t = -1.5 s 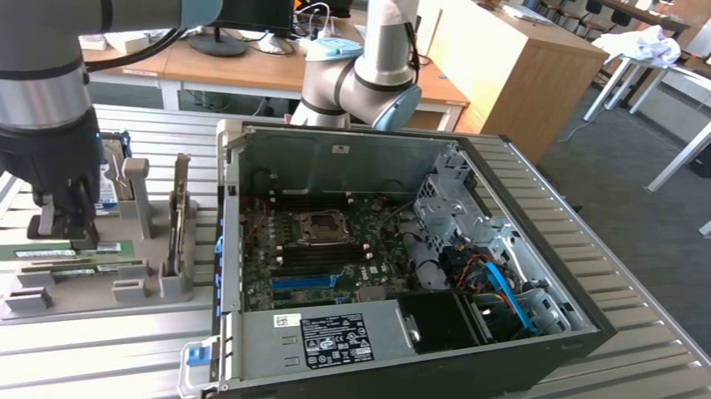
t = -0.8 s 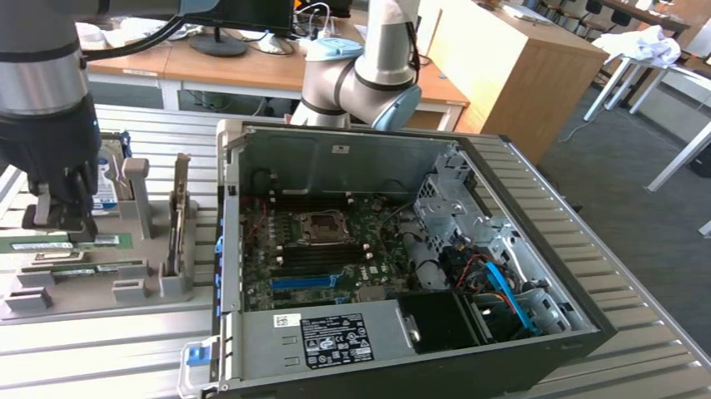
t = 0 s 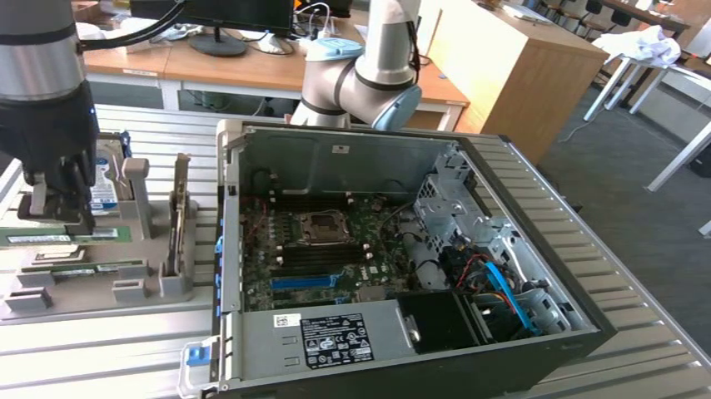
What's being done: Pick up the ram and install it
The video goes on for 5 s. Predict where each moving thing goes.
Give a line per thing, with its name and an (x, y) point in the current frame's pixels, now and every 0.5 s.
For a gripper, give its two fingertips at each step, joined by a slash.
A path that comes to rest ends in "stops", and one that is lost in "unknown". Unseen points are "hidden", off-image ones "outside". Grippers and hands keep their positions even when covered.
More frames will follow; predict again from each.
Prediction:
green RAM stick: (60, 236) (59, 232) (57, 227) (56, 223) (54, 218) (53, 214) (52, 210) (51, 206) (49, 201) (47, 197) (45, 193)
gripper: (83, 230)/(82, 232) (82, 226)/(81, 227) (80, 221)/(80, 222) (79, 217)/(79, 218) (78, 212)/(77, 213) (77, 207)/(76, 208) (76, 203)/(75, 204) (75, 200)/(74, 201) (74, 196)/(73, 197) (72, 192)/(72, 193) (71, 187)/(71, 188)

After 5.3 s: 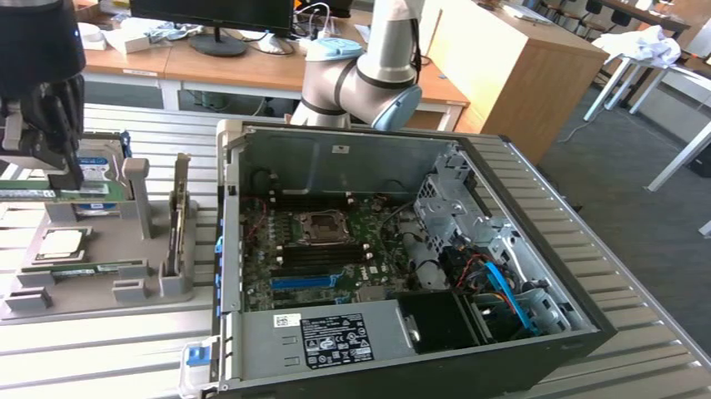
green RAM stick: (43, 191) (41, 186) (40, 182) (37, 176) (34, 172) (35, 172) (38, 172) (43, 172) (54, 172) (65, 172) (72, 172)
gripper: (71, 184)/(70, 186) (69, 180)/(69, 181) (68, 175)/(67, 176) (67, 170)/(66, 171) (65, 165)/(65, 166) (65, 165)/(65, 166) (68, 165)/(68, 166) (74, 165)/(73, 166) (85, 166)/(84, 167) (95, 166)/(94, 167) (104, 166)/(103, 167)

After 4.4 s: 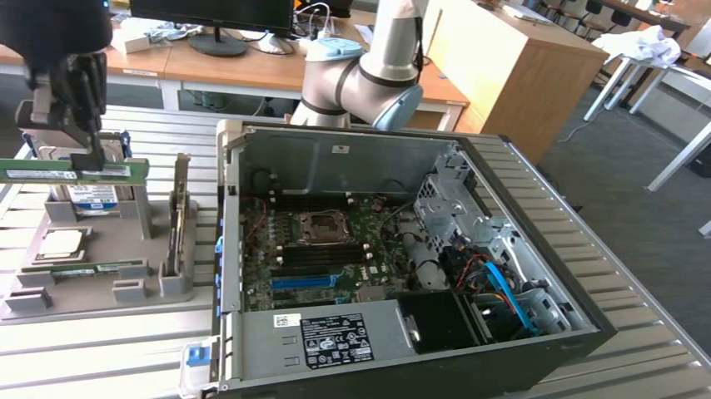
green RAM stick: (63, 172) (70, 172) (78, 172) (85, 173) (92, 173) (101, 173) (109, 173) (116, 173) (123, 173) (130, 174) (136, 174)
gripper: (93, 166)/(92, 167) (102, 166)/(101, 167) (109, 166)/(108, 168) (115, 167)/(114, 168) (121, 167)/(121, 168) (129, 167)/(129, 168) (136, 167)/(136, 168) (143, 167)/(143, 168) (151, 168)/(150, 169) (157, 168)/(157, 169) (162, 168)/(162, 169)

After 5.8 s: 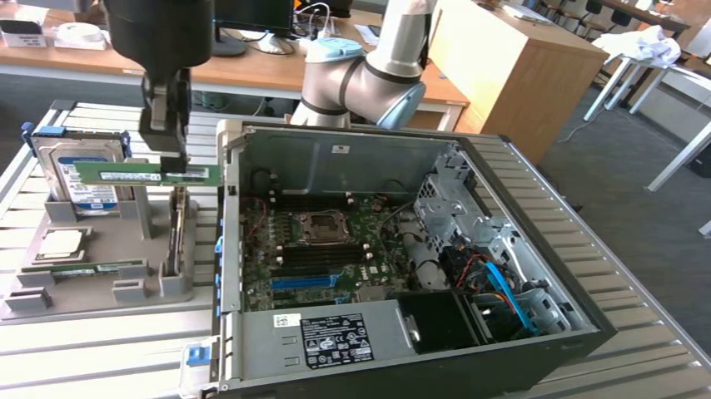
green RAM stick: (149, 174) (158, 174) (166, 175) (173, 175) (180, 175) (187, 175) (195, 176) (203, 176) (211, 176) (219, 176) (228, 176)
gripper: (175, 168)/(174, 169) (183, 169)/(183, 170) (190, 169)/(190, 170) (198, 169)/(198, 170) (205, 169)/(205, 170) (213, 169)/(213, 171) (220, 170)/(220, 171) (227, 170)/(227, 171) (235, 170)/(235, 171) (243, 170)/(243, 171) (250, 171)/(250, 172)

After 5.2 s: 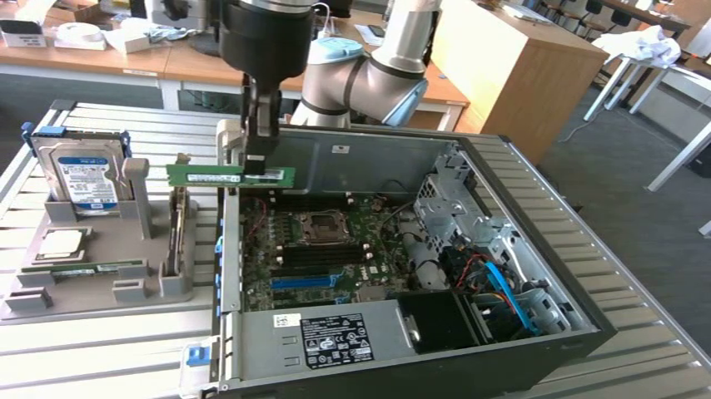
green RAM stick: (231, 176) (238, 177) (246, 177) (253, 177) (260, 177) (267, 177) (273, 177) (279, 177) (286, 177) (292, 178) (297, 178)
gripper: (253, 171)/(253, 172) (260, 171)/(261, 172) (268, 171)/(268, 172) (275, 171)/(275, 172) (282, 172)/(282, 173) (288, 172)/(288, 173) (295, 172)/(295, 173) (300, 172)/(301, 173) (307, 172)/(307, 173) (313, 173)/(313, 174) (318, 173)/(318, 174)

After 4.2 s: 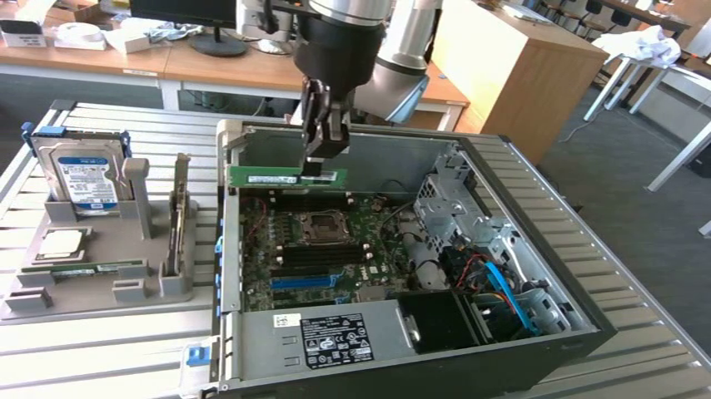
green RAM stick: (289, 177) (294, 178) (299, 178) (304, 178) (309, 178) (313, 178) (319, 178) (324, 179) (330, 180) (335, 180) (340, 180)
gripper: (309, 172)/(309, 173) (315, 173)/(315, 174) (320, 173)/(320, 174) (325, 173)/(325, 174) (329, 173)/(329, 174) (334, 173)/(334, 174) (339, 173)/(339, 174) (344, 173)/(345, 174) (350, 174)/(351, 175) (357, 174)/(357, 175) (362, 174)/(362, 175)

